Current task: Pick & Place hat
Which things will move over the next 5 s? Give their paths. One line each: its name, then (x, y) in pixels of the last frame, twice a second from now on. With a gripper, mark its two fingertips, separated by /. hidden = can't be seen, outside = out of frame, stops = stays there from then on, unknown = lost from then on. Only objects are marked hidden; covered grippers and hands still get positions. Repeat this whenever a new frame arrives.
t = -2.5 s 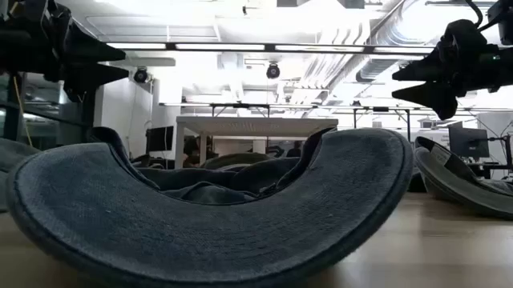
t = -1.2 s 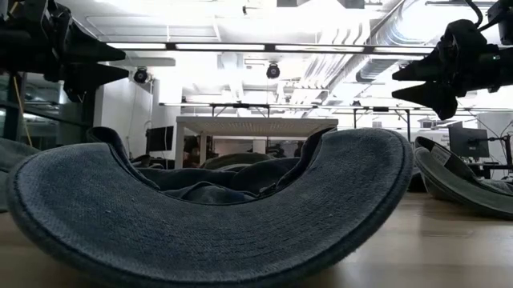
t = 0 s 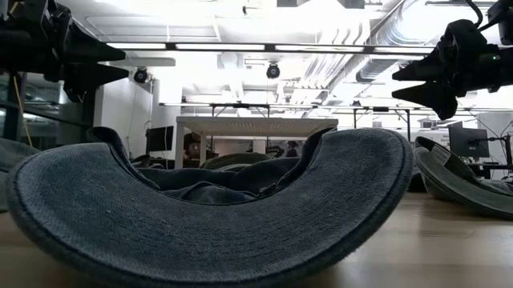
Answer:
robot's right gripper: (392, 78)/(392, 94) (392, 77)/(392, 94) (392, 77)/(392, 94) (392, 77)/(392, 94) (392, 75)/(392, 91) (387, 26)/(387, 46) (350, 35)/(355, 53) (347, 72)/(360, 80) (363, 90)/(374, 90) (381, 119)/(399, 117) (384, 140)/(404, 134)

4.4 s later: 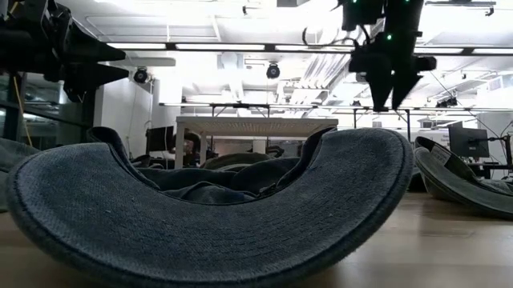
dark blue cap: (386, 172) (386, 172) (386, 172) (386, 172) (386, 172) (386, 172) (386, 172) (385, 164) (380, 146) (371, 121) (355, 89)
robot's right gripper: (379, 114)/(394, 112) (383, 138)/(403, 132) (380, 163)/(404, 158) (379, 164)/(409, 157) (389, 166)/(419, 159) (390, 181)/(421, 177) (396, 180)/(409, 178) (398, 159)/(399, 158) (394, 140)/(394, 140) (383, 114)/(383, 114) (357, 81)/(357, 81)

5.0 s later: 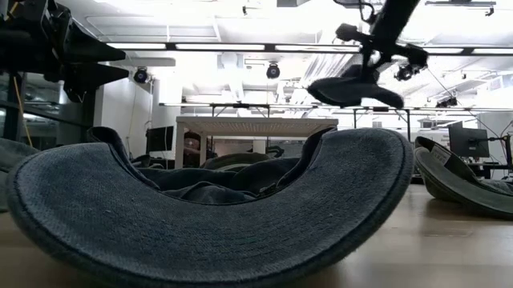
dark blue cap: (355, 89) (316, 93) (291, 96) (290, 99) (291, 106) stops
robot's right gripper: (357, 81)/(357, 81) (309, 81)/(309, 81) (301, 91)/(301, 91) (298, 94)/(298, 94) (298, 96)/(298, 96) (294, 103)/(294, 103) (293, 102)/(293, 102) (296, 104)/(297, 104) (295, 103)/(295, 103) (294, 104)/(295, 105) (287, 100)/(296, 106)

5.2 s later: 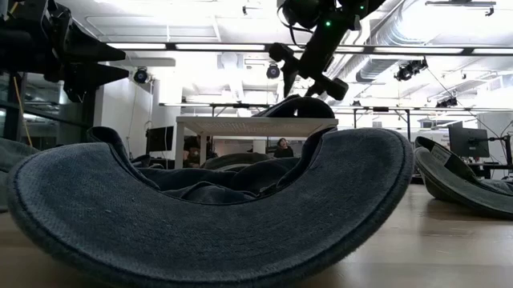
robot's right gripper: (284, 98)/(296, 106) (280, 95)/(298, 107) (271, 86)/(288, 98) (284, 74)/(301, 84) (297, 66)/(317, 74) (311, 71)/(334, 82) (346, 103)/(374, 106) (406, 133)/(442, 123) (416, 155)/(453, 139) (417, 173)/(455, 157) (427, 177)/(447, 169)

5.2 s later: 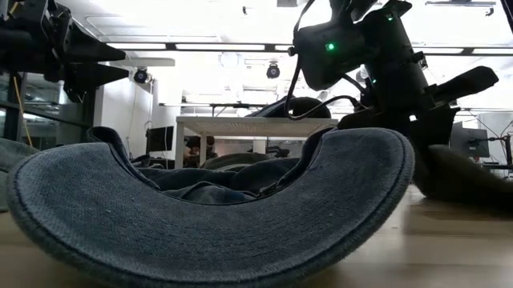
olive green cap: (470, 178) (459, 159) (388, 105) (308, 50) (245, 7) (246, 5) (247, 4) (242, 4) (233, 4) (227, 3) (227, 2)
robot's left gripper: (132, 73)/(129, 57) (132, 73)/(129, 57) (132, 73)/(129, 57) (132, 73)/(129, 57) (132, 73)/(129, 57) (131, 63)/(124, 42) (130, 36)/(121, 8) outside outside outside outside
robot's right gripper: (437, 173)/(443, 170) (405, 163)/(406, 163) (355, 82)/(357, 82) outside outside outside outside outside outside outside outside

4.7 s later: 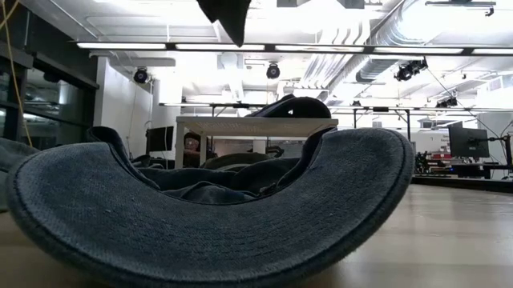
olive green cap: (225, 2) (228, 2) (232, 2) (231, 2) (225, 6) (214, 12) (199, 9) (198, 32) (216, 58) (227, 73) (228, 86)
robot's left gripper: outside outside outside outside outside outside outside outside (223, 4)/(223, 4) (226, 36)/(226, 36) (223, 58)/(223, 58)

